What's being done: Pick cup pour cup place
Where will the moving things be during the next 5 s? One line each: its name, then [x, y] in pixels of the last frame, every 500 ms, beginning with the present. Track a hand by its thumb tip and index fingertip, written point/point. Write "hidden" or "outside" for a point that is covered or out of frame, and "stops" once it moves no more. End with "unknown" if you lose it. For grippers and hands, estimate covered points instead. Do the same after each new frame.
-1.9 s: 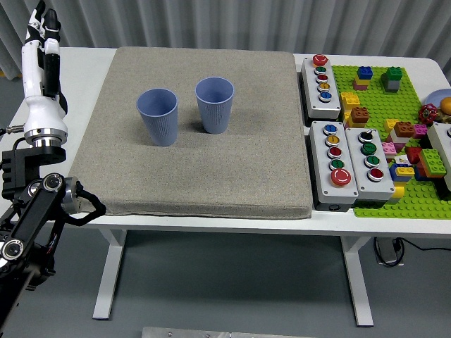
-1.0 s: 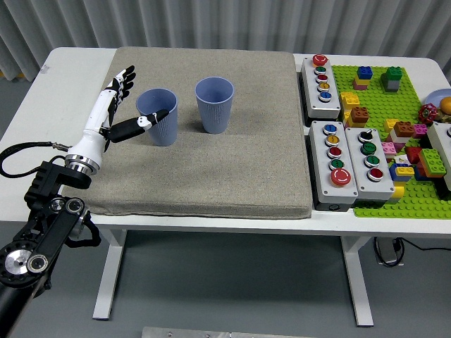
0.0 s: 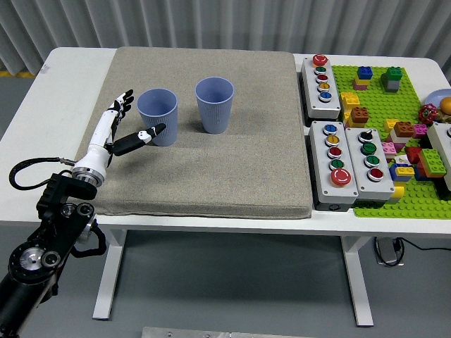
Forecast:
white and black robot hand: [164, 126]/[132, 91] [171, 125]/[138, 90] [179, 124]/[146, 90] [176, 119]/[143, 87] [179, 122]/[147, 89] [179, 121]/[148, 89] [181, 122]/[149, 90] [181, 123]/[151, 89] [178, 121]/[150, 87] [177, 119]/[151, 87] [175, 117]/[151, 87]

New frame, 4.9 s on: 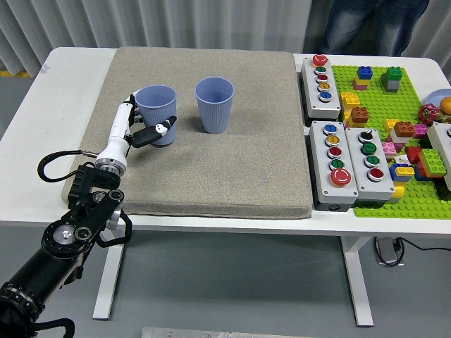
blue ribbed plastic cup: [157, 113] [158, 111] [161, 105] [166, 96] [166, 82] [169, 81] [171, 77] [173, 77] [175, 77] [177, 74] [180, 71]
white and black robot hand: [175, 118]/[151, 87] [176, 117]/[152, 85] [179, 113]/[154, 79] [183, 109]/[162, 70] [183, 99]/[165, 56] [184, 101]/[171, 54] [185, 97]/[173, 49] [186, 99]/[177, 50] [187, 99]/[181, 49] [189, 97]/[185, 47] [190, 95]/[190, 45]

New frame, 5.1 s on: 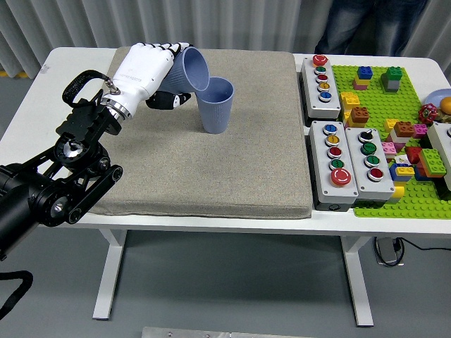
white and black robot hand: [190, 95]/[192, 45] [192, 97]/[198, 48] [187, 94]/[195, 44] [187, 91]/[197, 43] [188, 90]/[198, 42] [186, 91]/[196, 44] [186, 94]/[196, 46] [187, 94]/[197, 46] [187, 94]/[199, 47] stops

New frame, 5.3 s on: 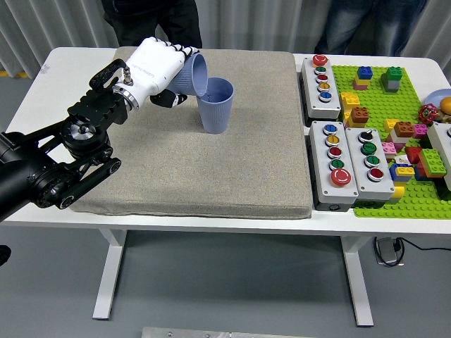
blue ribbed plastic cup: [178, 74] [179, 74] [181, 73] [179, 72] [179, 72] [179, 70] [178, 64] [172, 60] [159, 67] [154, 83] [161, 101]
white and black robot hand: [186, 97]/[198, 51] [187, 96]/[200, 50] [188, 96]/[202, 50] [186, 95]/[201, 49] [186, 95]/[202, 49] [186, 94]/[202, 48] [186, 88]/[194, 41] [185, 81]/[174, 33] [178, 78]/[152, 40] [174, 89]/[140, 61] [181, 105]/[147, 78]

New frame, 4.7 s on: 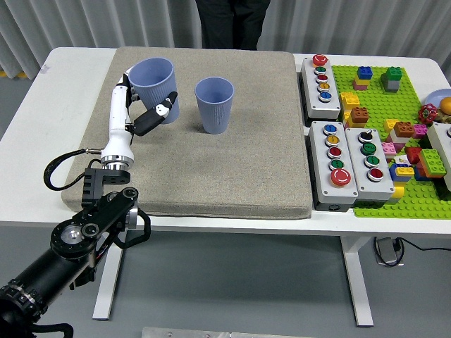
blue ribbed plastic cup: [156, 89] [164, 109] [159, 113] [165, 123] [170, 129] [172, 129] [175, 131] [177, 135] stops
white and black robot hand: [175, 93]/[140, 67] [184, 113]/[151, 86] [180, 116]/[145, 92] [186, 128]/[153, 102] [190, 135]/[159, 108] [191, 135]/[160, 108] [194, 137]/[164, 108] [196, 140]/[167, 108] [196, 144]/[163, 108] [194, 149]/[157, 109] [186, 149]/[148, 108]

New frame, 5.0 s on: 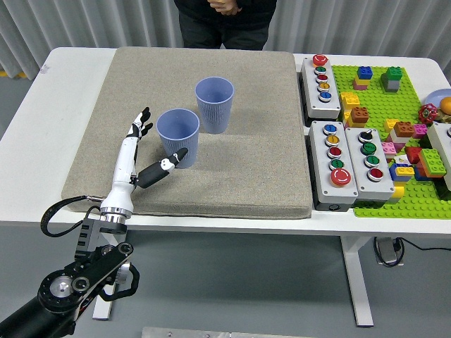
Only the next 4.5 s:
white and black robot hand: [186, 149]/[148, 108] [168, 130]/[124, 91] [140, 111]/[131, 99] [118, 107]/[136, 104] [119, 92]/[116, 81] [80, 82]/[87, 72] [69, 76]/[68, 63] [70, 75]/[65, 60] [80, 76]/[76, 61] [84, 75]/[80, 61]

